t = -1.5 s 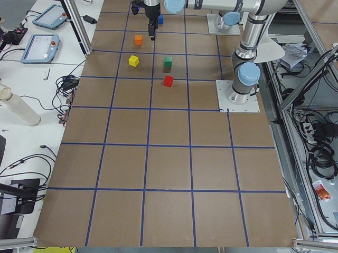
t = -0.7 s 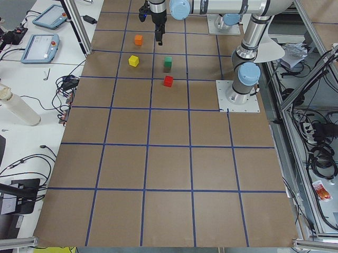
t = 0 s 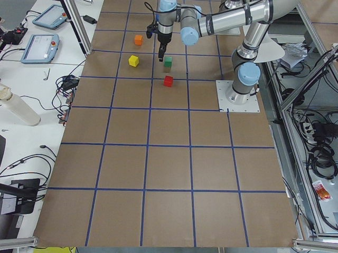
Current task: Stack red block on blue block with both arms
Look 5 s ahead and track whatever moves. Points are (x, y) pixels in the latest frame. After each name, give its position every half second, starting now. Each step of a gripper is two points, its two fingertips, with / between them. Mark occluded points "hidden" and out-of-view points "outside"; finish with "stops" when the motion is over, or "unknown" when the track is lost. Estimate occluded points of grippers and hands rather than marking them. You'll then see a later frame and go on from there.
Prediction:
red block: (168, 81) (168, 81) (168, 81) (168, 81) (162, 73) (158, 63) (155, 54) (154, 49) stops
robot's left gripper: (161, 62)/(164, 53) (161, 76)/(164, 68) (166, 83)/(169, 74) (167, 85)/(170, 79) (161, 77)/(163, 71) (153, 56)/(153, 50) (154, 52)/(154, 46) (153, 53)/(153, 48) (151, 53)/(152, 44) (145, 45)/(147, 36) (149, 42)/(149, 33)

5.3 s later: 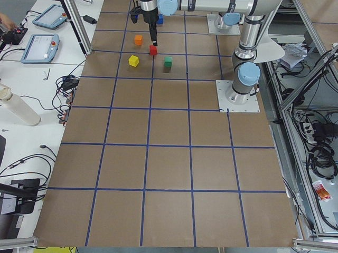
red block: (153, 50) (153, 50) (153, 50) (153, 50) (153, 50) (153, 50) (153, 49) (152, 48) (151, 34) hidden hidden
robot's right gripper: outside outside (150, 13)/(150, 6) (152, 30)/(151, 23) (150, 44)/(149, 37) (154, 51)/(152, 44) (155, 54)/(153, 48) (155, 54)/(153, 50) (152, 41)/(151, 37) (154, 16)/(154, 12) (158, 8)/(158, 4)

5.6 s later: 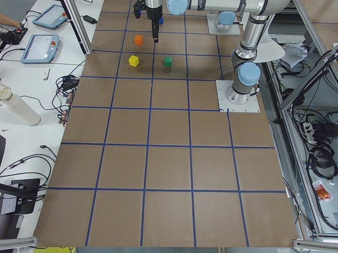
robot's right gripper: (158, 11)/(157, 7) (160, 13)/(158, 10) (160, 16)/(158, 12) (160, 16)/(159, 13) (161, 17)/(160, 14) (161, 17)/(160, 14) (161, 17)/(160, 13) (161, 17)/(160, 13) (161, 17)/(160, 13) (161, 17)/(160, 12) (159, 11)/(157, 4)

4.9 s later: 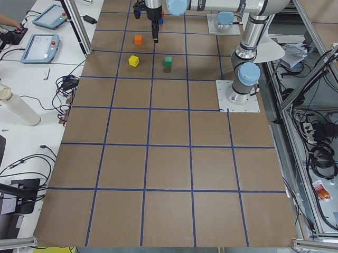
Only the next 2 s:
robot's right gripper: (160, 13)/(158, 7) outside outside outside outside

